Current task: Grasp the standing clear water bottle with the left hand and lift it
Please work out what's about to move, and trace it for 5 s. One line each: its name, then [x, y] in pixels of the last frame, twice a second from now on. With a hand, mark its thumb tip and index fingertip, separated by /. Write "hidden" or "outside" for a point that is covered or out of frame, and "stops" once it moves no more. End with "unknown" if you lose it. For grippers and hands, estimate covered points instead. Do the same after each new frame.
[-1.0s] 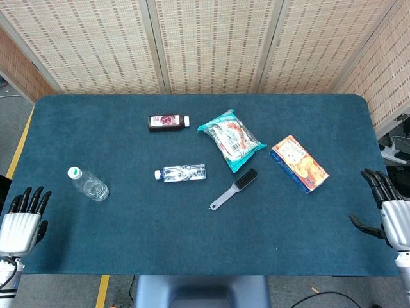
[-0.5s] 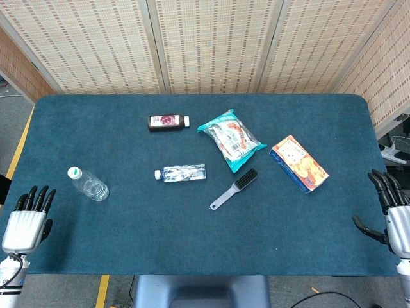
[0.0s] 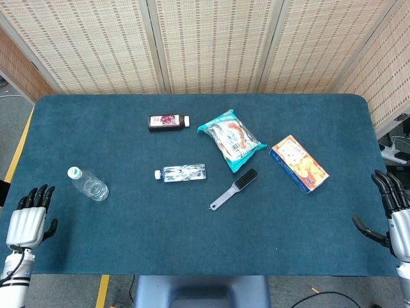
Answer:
clear water bottle with green-and-white cap: [90, 185] [90, 185] [92, 184] [97, 183] [99, 182] [98, 181] [98, 181] [93, 180] [91, 179] [106, 185] [93, 183]
left robot hand: [56, 219]/[54, 187] [74, 208]/[64, 178] [94, 198]/[77, 171] [104, 192]/[89, 163] [109, 192]/[94, 163] [107, 190]/[92, 163] [105, 187]/[92, 165] [99, 184]/[90, 165] [97, 184]/[92, 164] [105, 187]/[102, 168] [99, 189]/[96, 168]
right robot hand: [354, 217]/[372, 175] [349, 219]/[366, 176] [349, 219]/[366, 176] [350, 219]/[367, 176] [350, 219]/[367, 176] [350, 218]/[367, 175] [350, 218]/[367, 175] [349, 218]/[366, 175] stops

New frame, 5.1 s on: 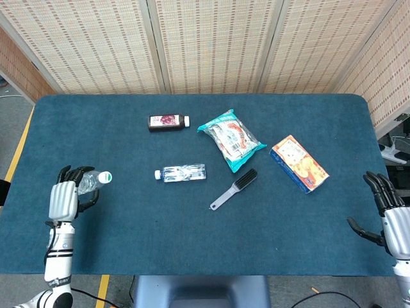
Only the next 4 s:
clear water bottle with green-and-white cap: [89, 182] [99, 186] [96, 185] [92, 181] [93, 187] [95, 185] [97, 189] stops
left robot hand: [97, 189]/[94, 168] [104, 190]/[98, 170] [99, 188]/[93, 168] [103, 188]/[99, 166] [103, 192]/[100, 171] [102, 190]/[97, 168] [100, 193]/[90, 168] [93, 201]/[81, 173] [74, 206]/[71, 177]
right robot hand: [348, 218]/[363, 175] [347, 219]/[361, 175] [345, 219]/[358, 175] [346, 217]/[359, 174] [346, 217]/[359, 174] [345, 217]/[358, 174] [345, 217]/[358, 173] [344, 217]/[356, 174] [343, 217]/[354, 174]

